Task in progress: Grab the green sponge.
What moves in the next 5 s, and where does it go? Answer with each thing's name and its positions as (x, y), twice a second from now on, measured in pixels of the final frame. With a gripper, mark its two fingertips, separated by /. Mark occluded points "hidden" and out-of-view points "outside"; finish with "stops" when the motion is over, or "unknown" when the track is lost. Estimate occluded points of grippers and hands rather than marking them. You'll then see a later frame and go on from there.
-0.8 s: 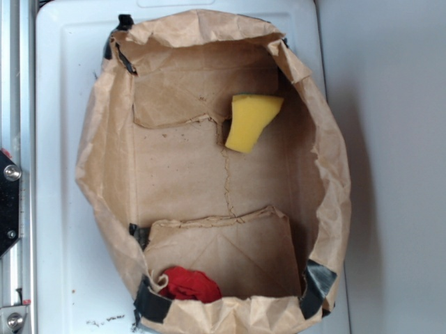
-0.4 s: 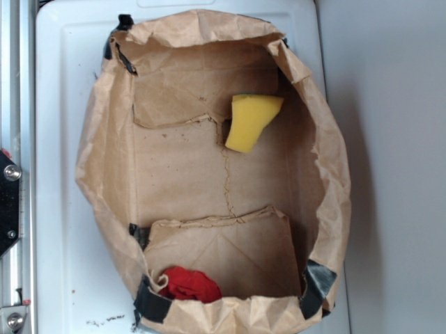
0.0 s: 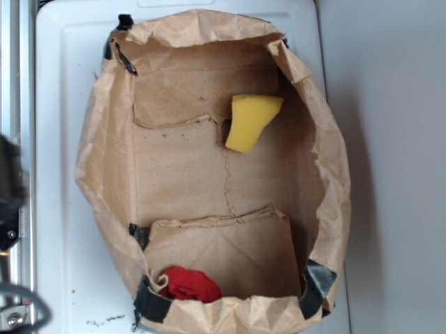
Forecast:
black robot gripper: outside outside (176, 131)/(203, 209) (193, 127)/(223, 202) (200, 125)/(231, 200) (212, 117)/(245, 190) (232, 103)/(266, 174) (233, 87)/(270, 154) (239, 84)/(276, 145) (246, 86)/(281, 141) (240, 94)/(273, 143)

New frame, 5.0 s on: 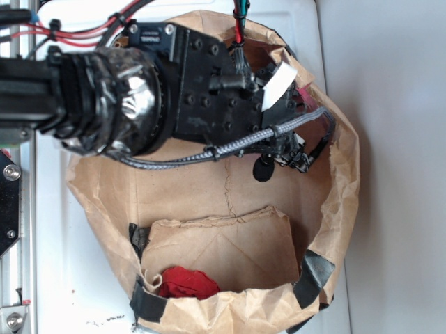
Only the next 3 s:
yellow and green sponge: hidden hidden hidden hidden (168, 141) (186, 158) (209, 160)
black robot gripper: (240, 94)/(273, 143) (241, 103)/(266, 138) (240, 112)/(256, 132) (183, 117)/(200, 142) (157, 128)/(174, 155) (179, 144)/(196, 170) (201, 146)/(220, 172)

